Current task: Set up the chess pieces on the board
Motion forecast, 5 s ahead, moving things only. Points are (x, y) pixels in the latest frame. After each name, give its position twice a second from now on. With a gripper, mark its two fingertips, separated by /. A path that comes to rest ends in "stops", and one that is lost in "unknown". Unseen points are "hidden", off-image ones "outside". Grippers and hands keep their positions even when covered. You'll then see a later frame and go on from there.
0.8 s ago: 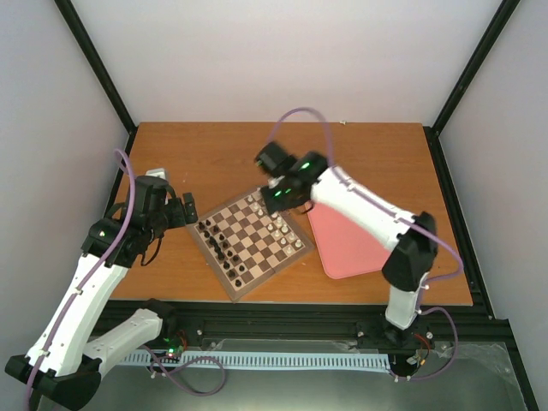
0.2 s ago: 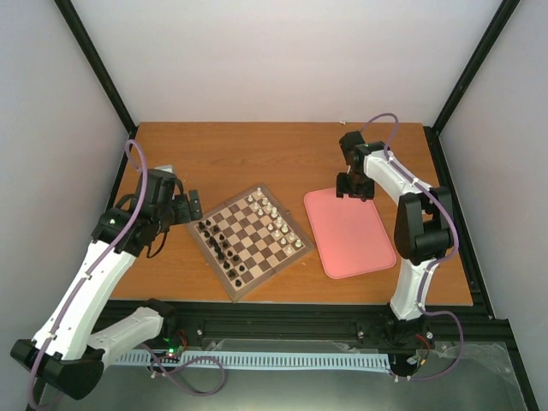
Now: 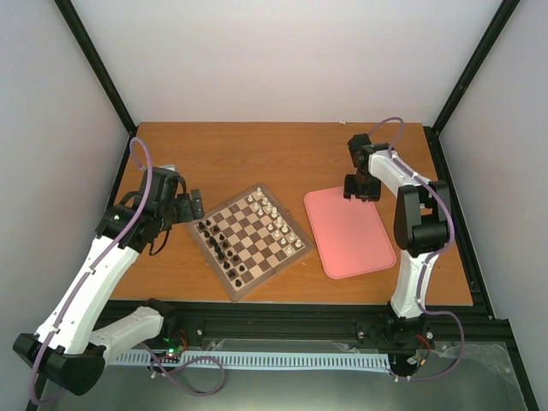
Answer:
robot's right gripper: (350, 199)/(368, 200) (356, 197)/(368, 198) (362, 197)/(367, 197) (364, 197)/(365, 197) (341, 190)/(343, 191) (274, 242)/(275, 241) (251, 270)/(253, 270) (247, 272)/(248, 271) (244, 272)/(245, 271) stops

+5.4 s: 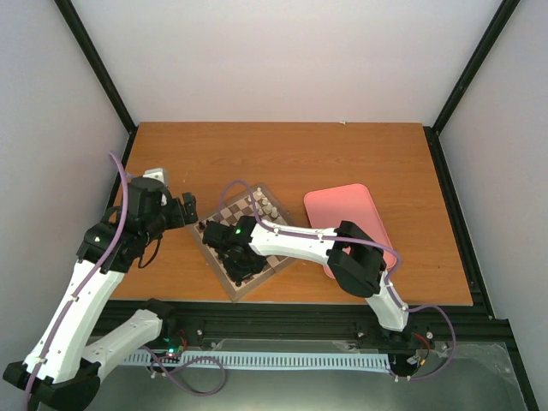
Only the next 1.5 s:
robot's right gripper: (241, 277)/(248, 273) (241, 277)/(248, 273) (240, 277)/(248, 272) (230, 261)/(254, 249)

